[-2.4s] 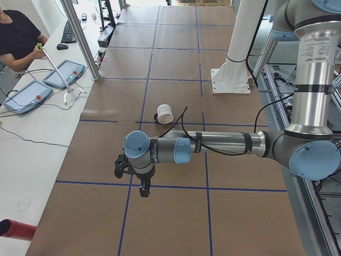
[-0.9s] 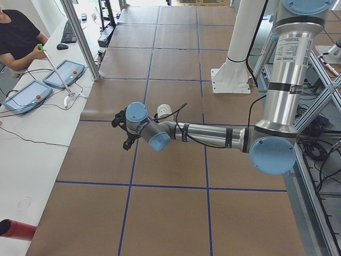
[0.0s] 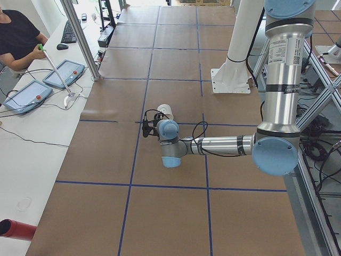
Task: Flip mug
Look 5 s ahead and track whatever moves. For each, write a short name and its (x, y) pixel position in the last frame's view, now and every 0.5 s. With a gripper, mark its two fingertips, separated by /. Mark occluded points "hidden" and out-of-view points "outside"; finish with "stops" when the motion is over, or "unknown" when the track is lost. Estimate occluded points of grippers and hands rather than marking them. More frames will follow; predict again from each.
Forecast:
white mug with black handle: (165, 114) (165, 114) (164, 113) (164, 112) (166, 109) (168, 105) (169, 101) (167, 88) (164, 76) (162, 72) (160, 70)
robot's left gripper: (158, 134)/(158, 119) (164, 125)/(162, 111) (165, 121)/(162, 108) (166, 118)/(163, 104) (166, 115)/(164, 103) (165, 108)/(165, 106) (170, 97)/(170, 96) (169, 87)/(169, 86) (163, 71)/(163, 70) (159, 62)/(159, 62) (158, 63)/(159, 63)

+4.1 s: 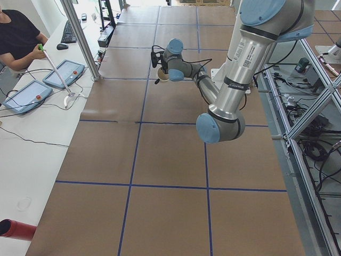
robot's left gripper: (162, 70)/(162, 69) (159, 62)/(159, 61) (159, 64)/(159, 63) (163, 68)/(163, 68) (164, 71)/(164, 70) (168, 71)/(168, 71) (171, 72)/(172, 70) (170, 72)/(175, 65) (163, 63)/(168, 56) (147, 64)/(153, 56) (136, 81)/(144, 72)

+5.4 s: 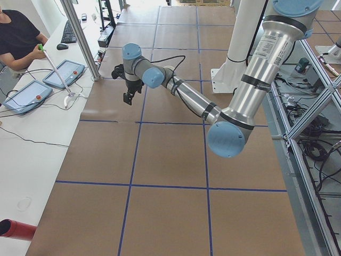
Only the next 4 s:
robot's left gripper: (130, 105)/(139, 94) (132, 151)/(140, 136) (139, 184)/(145, 167) (138, 189)/(144, 170) (138, 192)/(143, 172) (142, 192)/(146, 172) (143, 190)/(147, 171) stops

